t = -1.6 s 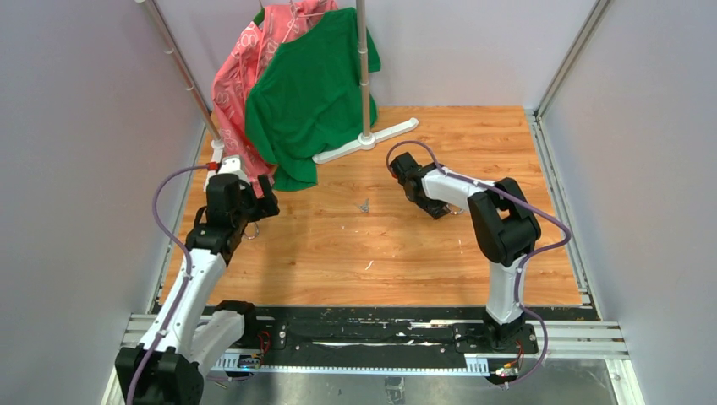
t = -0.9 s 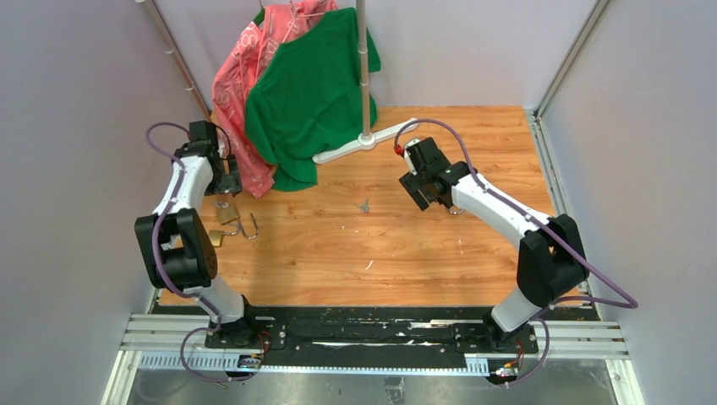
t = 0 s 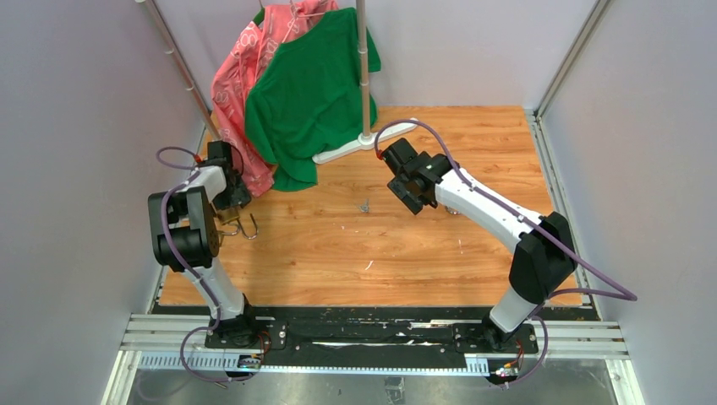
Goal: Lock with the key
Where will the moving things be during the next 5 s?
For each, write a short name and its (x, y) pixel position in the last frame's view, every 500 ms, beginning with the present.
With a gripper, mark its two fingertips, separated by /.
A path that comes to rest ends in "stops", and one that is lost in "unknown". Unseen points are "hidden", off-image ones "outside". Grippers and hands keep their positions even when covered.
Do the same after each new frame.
long-shackle brass padlock: (237, 219) (265, 232) (282, 239) hidden hidden hidden hidden hidden hidden hidden hidden
robot's left gripper: (216, 217)/(240, 206) (256, 215)/(273, 211) (270, 227)/(289, 225) (272, 229)/(287, 227) (285, 218)/(301, 221) (331, 208)/(337, 226) (341, 202)/(345, 221) (342, 197)/(346, 216) (330, 186)/(346, 222) (310, 203)/(324, 239) (332, 183)/(339, 221)
robot's right gripper: (423, 202)/(443, 184) (436, 200)/(456, 181) (440, 208)/(459, 189) (441, 204)/(462, 185) (407, 193)/(432, 177) (357, 204)/(375, 193) (340, 205)/(351, 199) (335, 212)/(338, 211) (357, 208)/(360, 206) (375, 200)/(376, 195) (375, 198)/(377, 193)

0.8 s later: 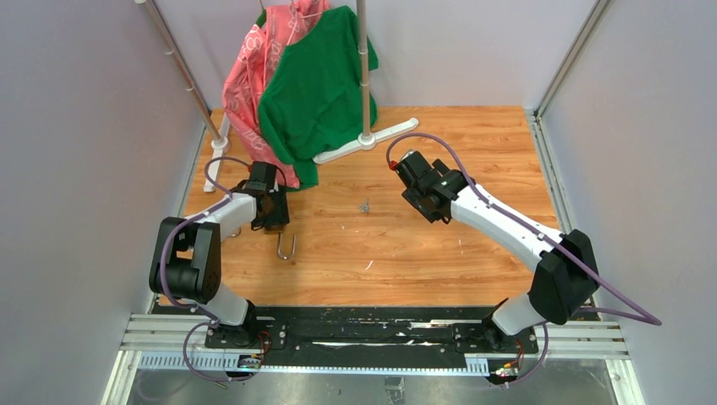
robot's left gripper: (269, 225)/(286, 222) (271, 229)/(288, 227) (275, 230)/(291, 230) (318, 219)/(328, 233) (339, 203)/(343, 222) (342, 199)/(346, 217) (340, 189)/(349, 225) (316, 196)/(330, 221) (307, 190)/(321, 230) (347, 195)/(348, 202) (350, 168)/(350, 172)
robot's right gripper: (439, 207)/(459, 188) (440, 206)/(460, 187) (431, 201)/(454, 183) (367, 203)/(390, 190) (346, 205)/(359, 198) (336, 210)/(346, 206) (339, 214)/(341, 213) (379, 206)/(381, 201) (374, 200)/(375, 195) (375, 197)/(376, 192) (385, 185)/(387, 181)

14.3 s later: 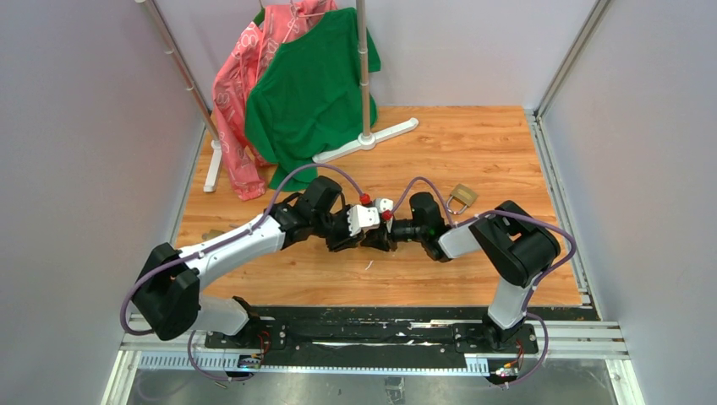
long-shackle brass padlock: hidden hidden (357, 197) (357, 194) (356, 191) (357, 195) (357, 197) (359, 199) (361, 210) (362, 226) (364, 234)
small silver keys: hidden hidden (373, 220) (369, 220) (363, 219) (365, 217) (366, 221) (366, 226) (363, 237) (358, 246) hidden
robot's left gripper: (356, 236)/(357, 246) (338, 227)/(339, 239) (322, 228)/(323, 233) (347, 216)/(349, 222) (361, 210)/(362, 216) (352, 204)/(354, 217) (363, 204)/(364, 209) (368, 207)/(368, 208) (366, 216)/(366, 217) (367, 241)/(367, 242) (369, 241)/(370, 242)
robot's right gripper: (360, 242)/(361, 237) (362, 238)/(363, 234) (369, 212)/(370, 209) (368, 200)/(370, 197) (365, 205)/(366, 200) (369, 211)/(370, 206) (368, 210)/(369, 205) (368, 210)/(368, 205) (373, 222)/(378, 205) (370, 211)/(378, 189) (358, 233)/(359, 218)

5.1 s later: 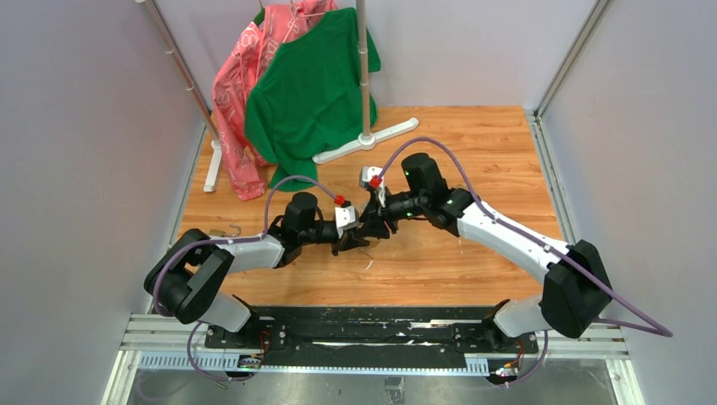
long-shackle brass padlock: (364, 234) (366, 231) (366, 231) (365, 235) (364, 237) (365, 235) (366, 229) (367, 218) (368, 215) (363, 207) (366, 218)
robot's left gripper: (370, 241)/(370, 242) (370, 237)/(371, 238) (365, 238)/(366, 239) (367, 247)/(367, 248) (368, 247)/(368, 248) (368, 238)/(369, 247) (369, 229)/(370, 239) (371, 224)/(372, 229) (372, 228)/(372, 229) (367, 212)/(368, 214) (358, 232)/(358, 234)
robot's right gripper: (357, 233)/(358, 222) (364, 221)/(365, 219) (358, 219)/(360, 216) (369, 234)/(373, 214) (364, 230)/(364, 230) (371, 229)/(371, 228) (371, 216)/(371, 215) (372, 205)/(372, 205) (373, 202)/(373, 202) (382, 189)/(384, 188) (394, 218)/(406, 182)

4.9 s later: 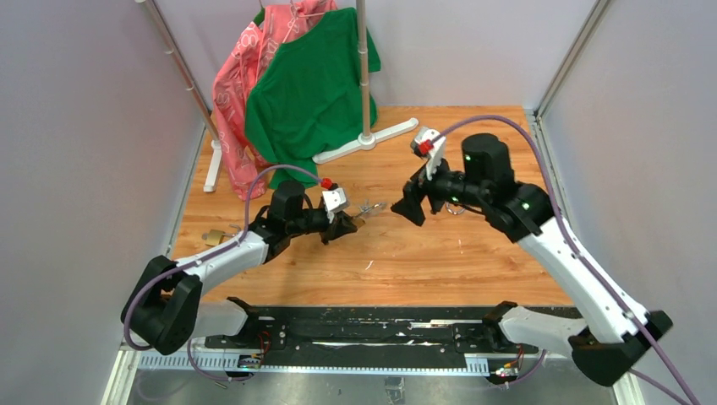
long-shackle brass padlock: (365, 216) (367, 225) (369, 231) (370, 230) (371, 229) (372, 229) (372, 230) (373, 232) (374, 232) (375, 231) (376, 226)
robot's left gripper: (356, 225)/(357, 227) (359, 238)/(359, 240) (360, 240)/(360, 242) (361, 239)/(361, 241) (363, 238)/(363, 241) (364, 238)/(364, 240) (365, 239)/(365, 242) stops
robot's right gripper: (392, 207)/(409, 180) (383, 236)/(386, 208) (379, 232)/(380, 228) (380, 231)/(380, 230) (381, 232)/(381, 231) (382, 230)/(382, 229) (381, 230)/(381, 230) (380, 234)/(380, 233) stops

